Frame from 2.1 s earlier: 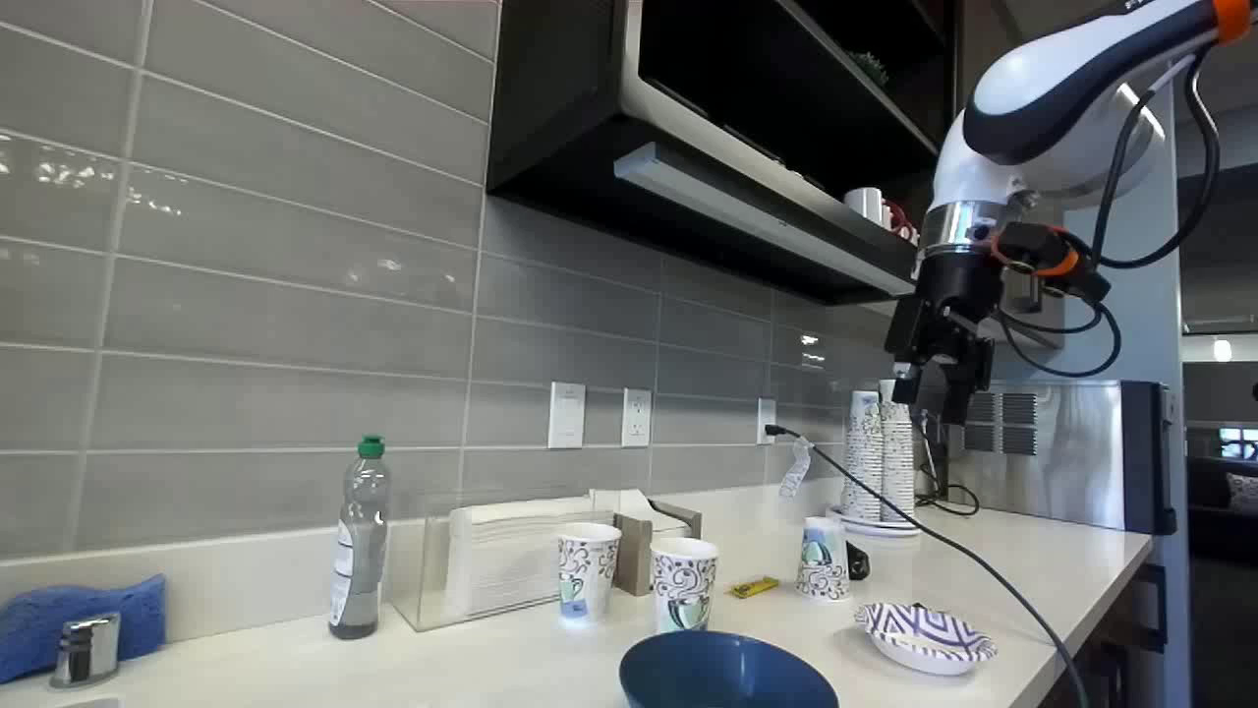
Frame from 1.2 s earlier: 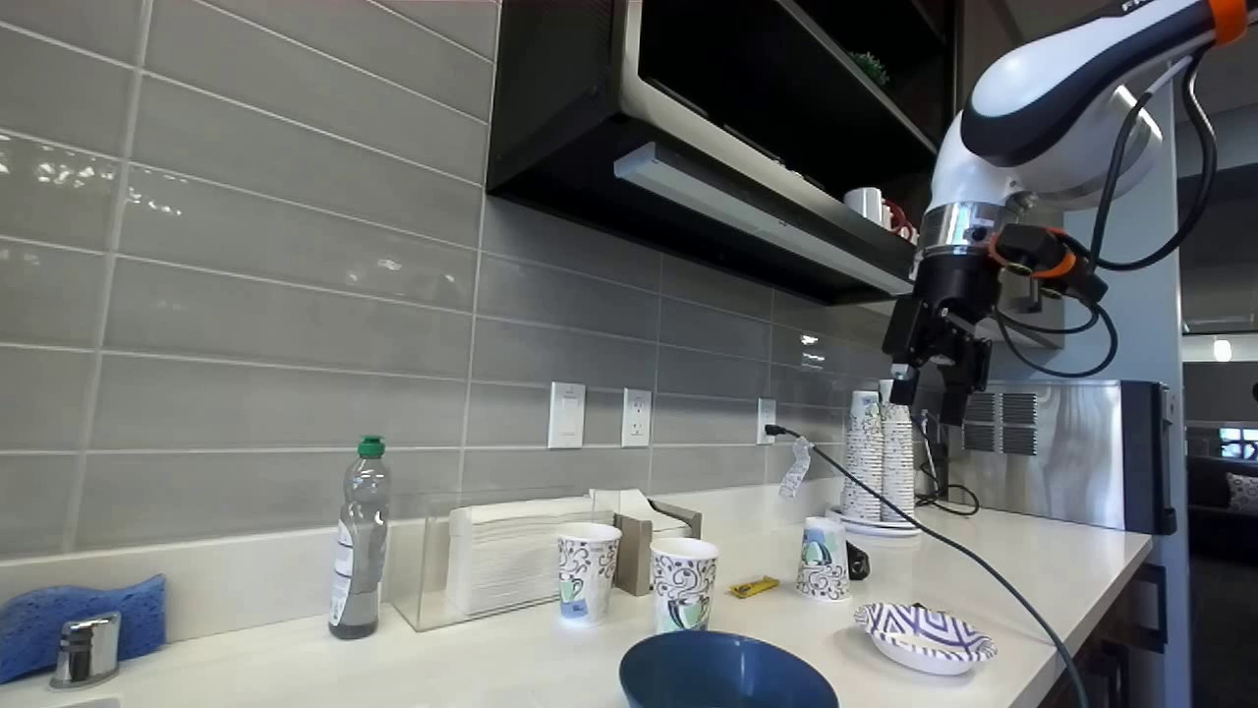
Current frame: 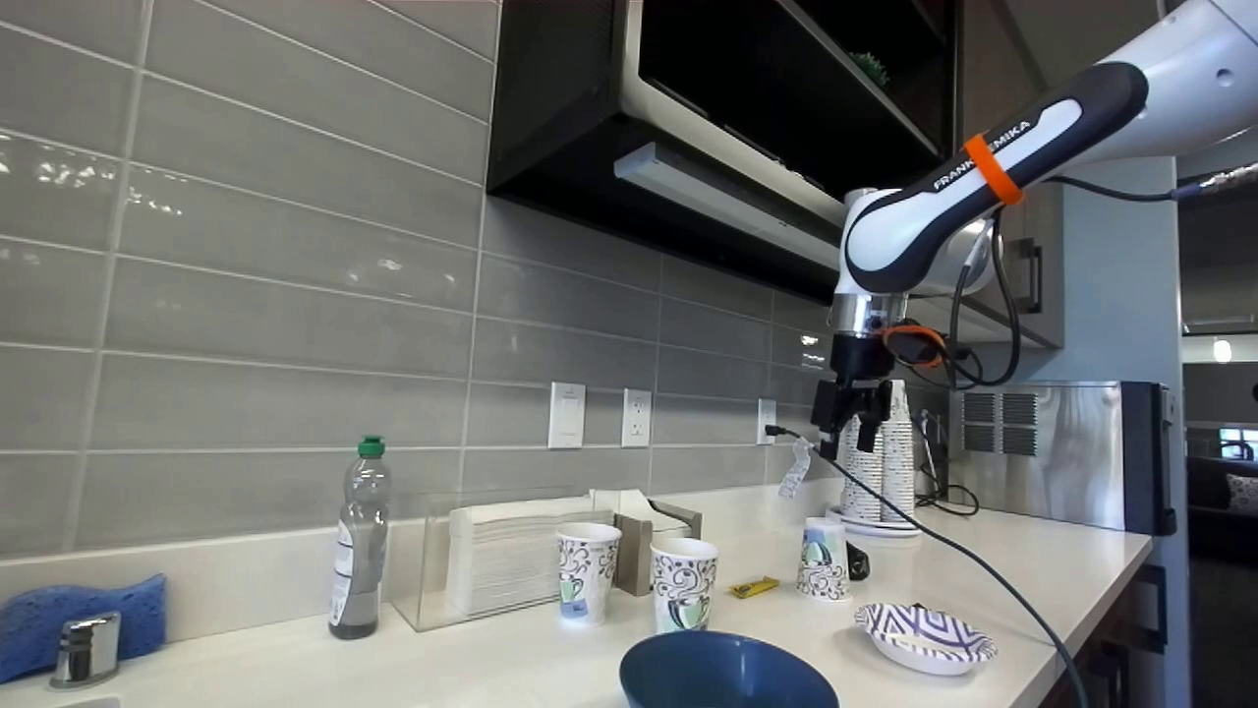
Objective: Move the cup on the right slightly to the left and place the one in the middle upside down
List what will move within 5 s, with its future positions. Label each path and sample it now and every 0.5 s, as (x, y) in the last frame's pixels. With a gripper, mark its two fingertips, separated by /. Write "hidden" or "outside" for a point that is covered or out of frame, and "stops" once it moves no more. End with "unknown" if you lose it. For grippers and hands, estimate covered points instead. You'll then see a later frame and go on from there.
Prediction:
gripper: (865, 450)/(830, 458) (873, 459)/(836, 467) (868, 488)/(830, 496) (858, 494)/(821, 502) (856, 504)/(820, 513) (854, 512)/(818, 519) (846, 518)/(811, 525) (837, 524)/(813, 529) (832, 520)/(808, 525) (832, 503)/(808, 507) (841, 513)/(816, 516)

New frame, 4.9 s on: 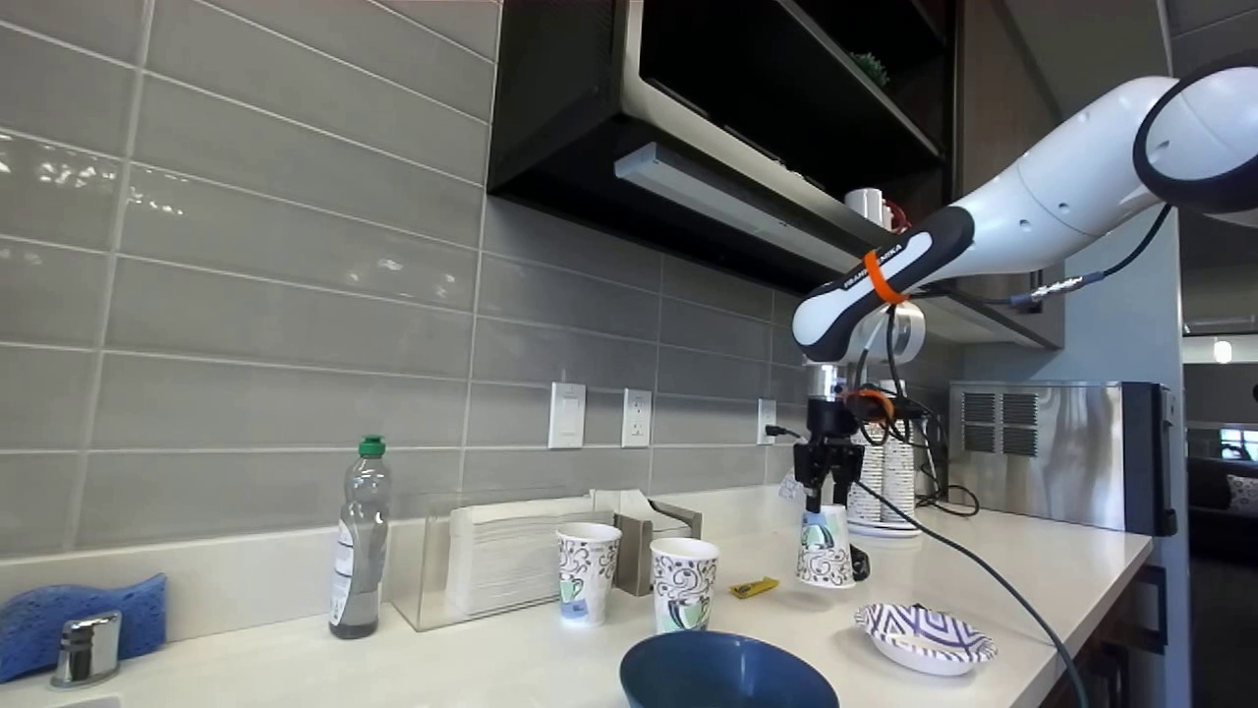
patterned paper cup: (825, 547) (819, 563) (804, 568) (797, 578) stops
gripper: (840, 508)/(816, 511) (835, 522)/(811, 525) (820, 526)/(797, 530) (815, 533)/(793, 537) (810, 535)/(786, 540) (797, 501)/(767, 507) (807, 487)/(777, 491) (802, 509)/(771, 511) (787, 510)/(756, 510) (757, 520)/(724, 520) (755, 520)/(723, 520)

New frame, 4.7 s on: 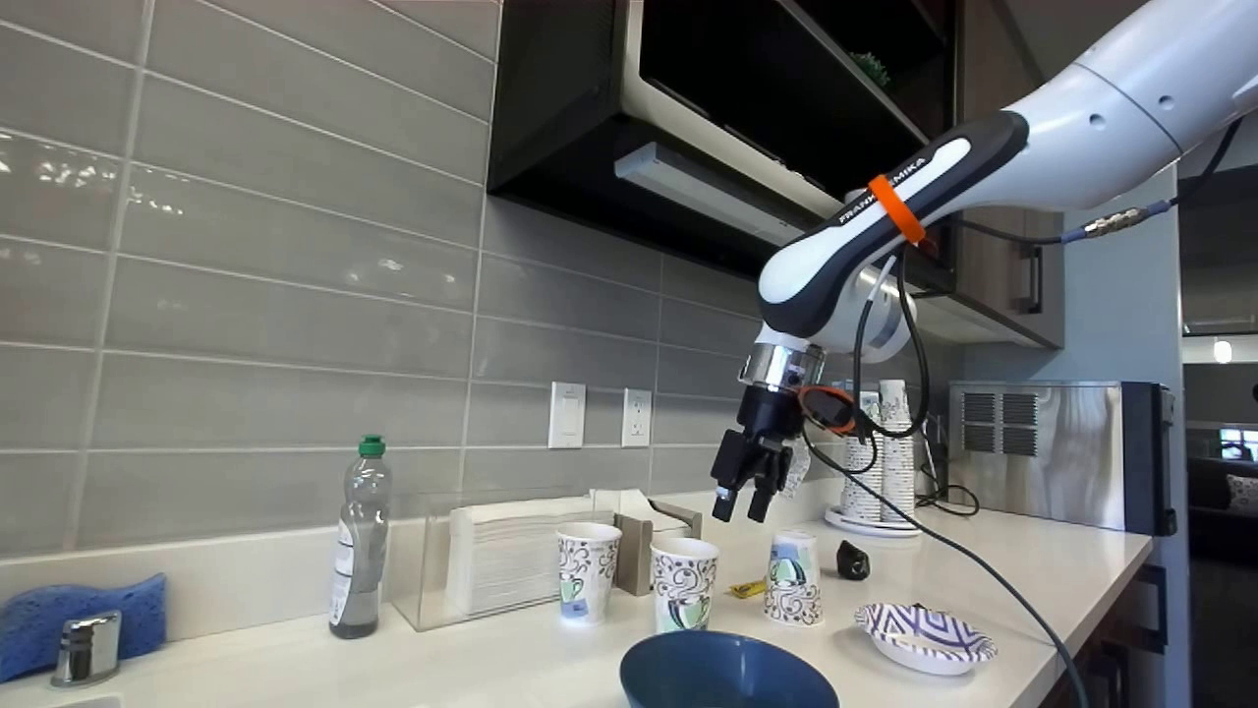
patterned paper cup: (684, 586) (684, 586) (684, 586) (684, 586) (693, 586) (703, 586) (714, 589) (731, 600) (748, 612) (757, 618) (757, 618)
gripper: (755, 520)/(723, 520) (755, 520)/(723, 520) (750, 518)/(717, 519) (740, 525)/(705, 531) (745, 537)/(709, 548) (768, 536)/(733, 557) (792, 533)/(759, 564) (817, 513)/(791, 551) (803, 491)/(780, 527) (754, 511)/(743, 542) (746, 521)/(740, 551)

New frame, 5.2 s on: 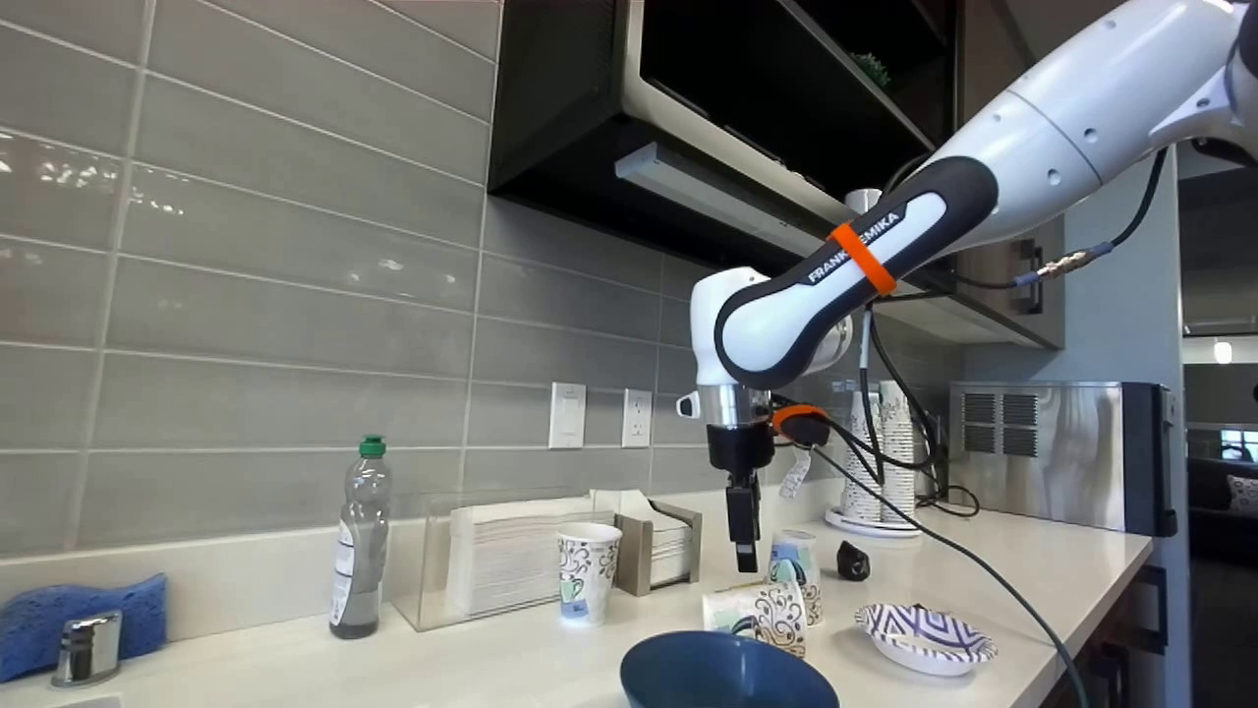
patterned paper cup: (757, 618) (757, 618) (757, 618) (757, 618) (757, 618) (757, 618) (751, 604) (743, 585) (734, 565) (722, 546) (727, 553)
gripper: (752, 538)/(748, 569) (733, 566)/(736, 595) (723, 580)/(733, 605) (714, 583)/(727, 610) (710, 590)/(723, 616) (704, 597)/(718, 624) (705, 613)/(715, 635) (700, 610)/(709, 628) (682, 558)/(684, 573) (676, 518)/(668, 526) (691, 515)/(678, 524)

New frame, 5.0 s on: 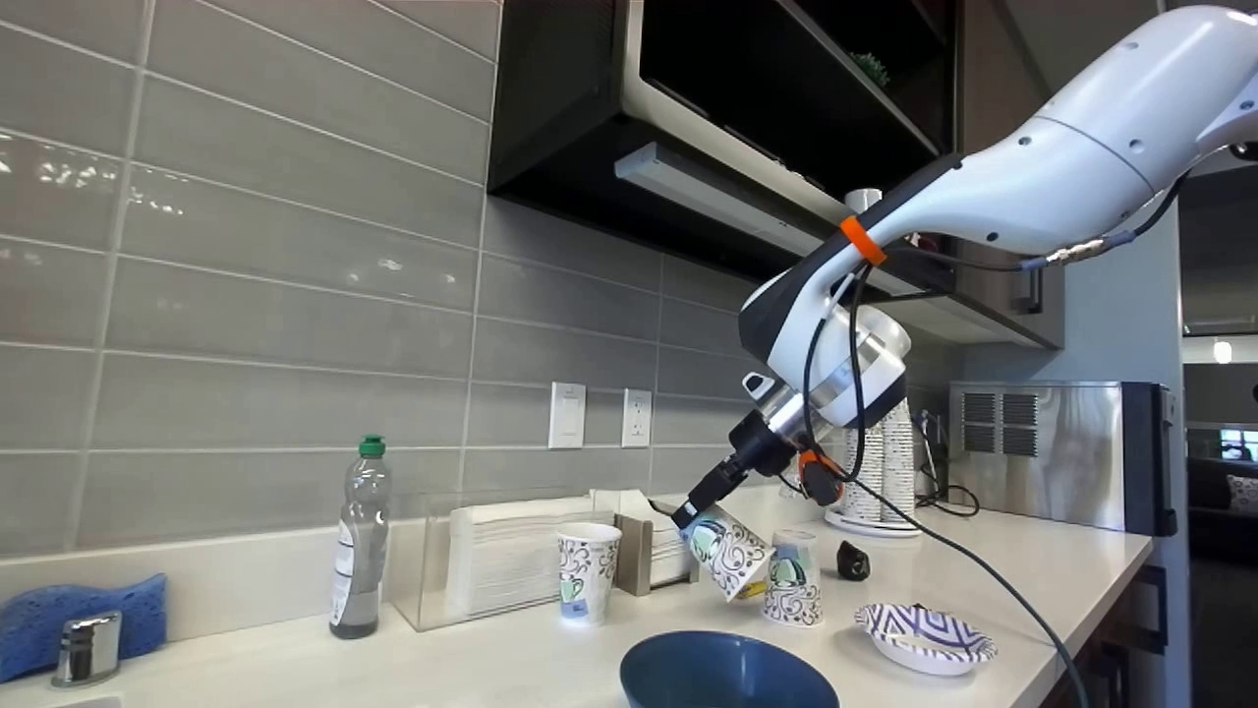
patterned paper cup: (727, 553) (731, 556) (732, 563) (735, 573) (737, 583) (747, 584) (769, 591) (782, 604) stops
gripper: (691, 515)/(678, 524) (700, 516)/(686, 524) (704, 520)/(688, 528) (711, 526)/(693, 537) (713, 540)/(693, 551) (726, 526)/(698, 542) (719, 524)/(691, 542) (735, 499)/(707, 518) (761, 498)/(733, 526) (769, 520)/(742, 552) (773, 492)/(744, 521)

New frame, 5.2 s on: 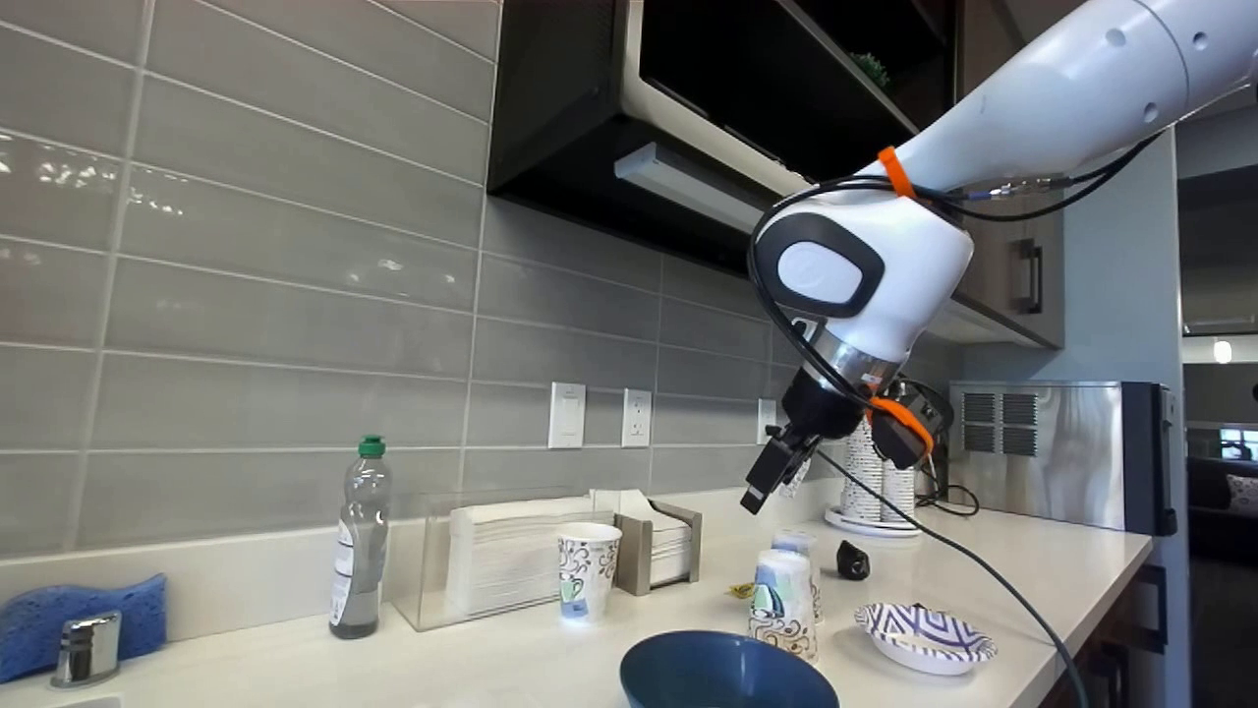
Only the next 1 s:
gripper: (781, 481)/(751, 508) (804, 450)/(773, 472) (820, 440)/(789, 458)

